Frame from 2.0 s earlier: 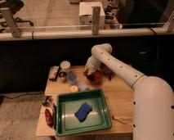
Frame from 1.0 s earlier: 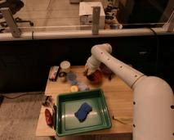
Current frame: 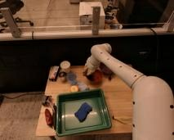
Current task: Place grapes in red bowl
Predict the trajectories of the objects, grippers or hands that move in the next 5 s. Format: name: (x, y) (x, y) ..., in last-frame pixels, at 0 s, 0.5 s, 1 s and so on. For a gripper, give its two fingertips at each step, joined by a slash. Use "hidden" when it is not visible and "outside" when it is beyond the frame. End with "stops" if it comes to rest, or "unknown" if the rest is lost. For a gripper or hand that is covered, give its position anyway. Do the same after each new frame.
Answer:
dark grape bunch: (88, 75) (88, 75) (88, 75) (88, 75) (88, 75) (88, 75) (88, 75) (88, 76) (90, 76) (92, 76) (93, 76)
robot's right gripper: (88, 74)/(86, 71) (88, 74)/(86, 71) (88, 74)/(86, 71) (88, 74)/(86, 71) (88, 74)/(86, 71) (88, 74)/(86, 71) (88, 74)/(86, 71) (87, 74)/(86, 71) (91, 77)/(85, 68) (94, 78)/(86, 65) (96, 77)/(88, 64)

